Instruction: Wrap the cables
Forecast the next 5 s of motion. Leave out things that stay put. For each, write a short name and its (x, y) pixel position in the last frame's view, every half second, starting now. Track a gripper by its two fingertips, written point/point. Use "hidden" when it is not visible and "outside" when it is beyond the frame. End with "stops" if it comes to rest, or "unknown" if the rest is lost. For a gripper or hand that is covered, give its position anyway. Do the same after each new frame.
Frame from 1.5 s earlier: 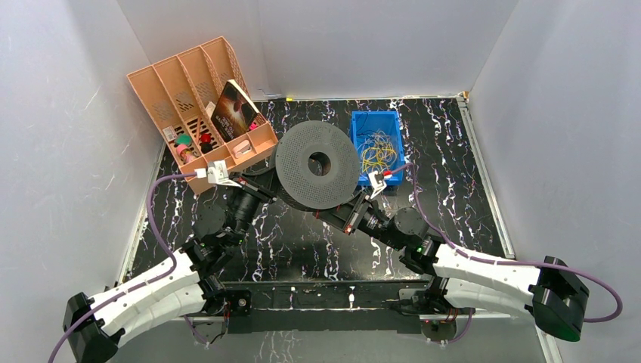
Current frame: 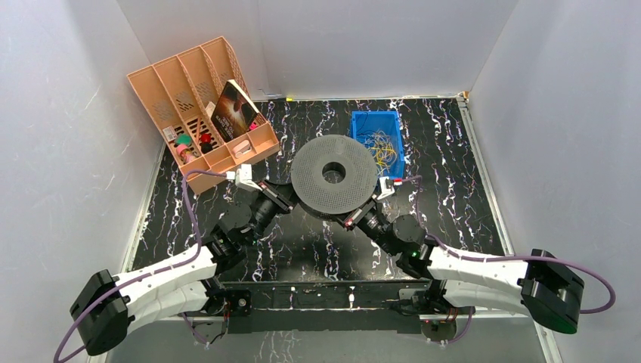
dark grey cable spool: (334, 178) (333, 191) (331, 200) (330, 206) (328, 208) (323, 206) (307, 208) (299, 197) (286, 188) (276, 181) (279, 184)
robot's left gripper: (307, 184)/(308, 184) (306, 201)/(307, 201) (306, 210)/(307, 209) (302, 216)/(303, 215) (301, 217)/(302, 217) (290, 208)/(291, 208) (281, 204)/(282, 203) (274, 187)/(275, 187) (271, 162)/(272, 162) (291, 165)/(293, 166) (311, 170)/(312, 171)
robot's right gripper: (320, 198)/(320, 198) (330, 209)/(330, 209) (331, 214)/(331, 214) (346, 217)/(346, 218) (348, 217)/(349, 220) (353, 219)/(355, 223) (362, 222)/(365, 226) (368, 220)/(373, 224) (376, 216)/(385, 220) (380, 217)/(391, 220) (381, 216)/(392, 220)

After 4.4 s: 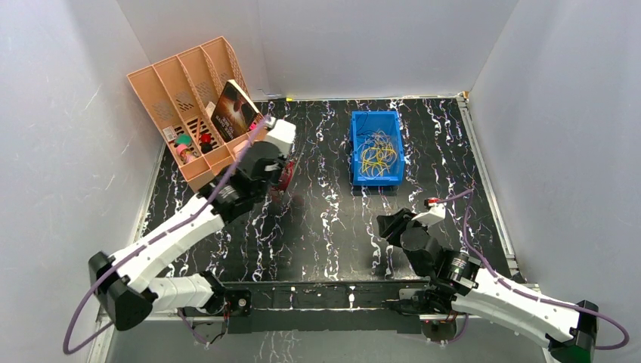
robot's left gripper: (272, 158)/(274, 158) (300, 165)/(301, 167) (312, 174)/(312, 176) (308, 183)/(308, 184) (304, 190)/(306, 195) (302, 190)/(307, 200) (301, 188)/(310, 203) (301, 178)/(314, 194) (303, 180)/(324, 199) (298, 169)/(326, 186) (256, 171)/(286, 174)
robot's right gripper: (379, 217)/(389, 220) (381, 216)/(391, 220) (382, 217)/(392, 220) (383, 218)/(393, 222) (382, 219)/(392, 223) (381, 219)/(392, 223) (381, 220)/(392, 224) (381, 220)/(393, 224) (379, 223)/(393, 226) (372, 200)/(393, 201) (379, 179)/(406, 183)

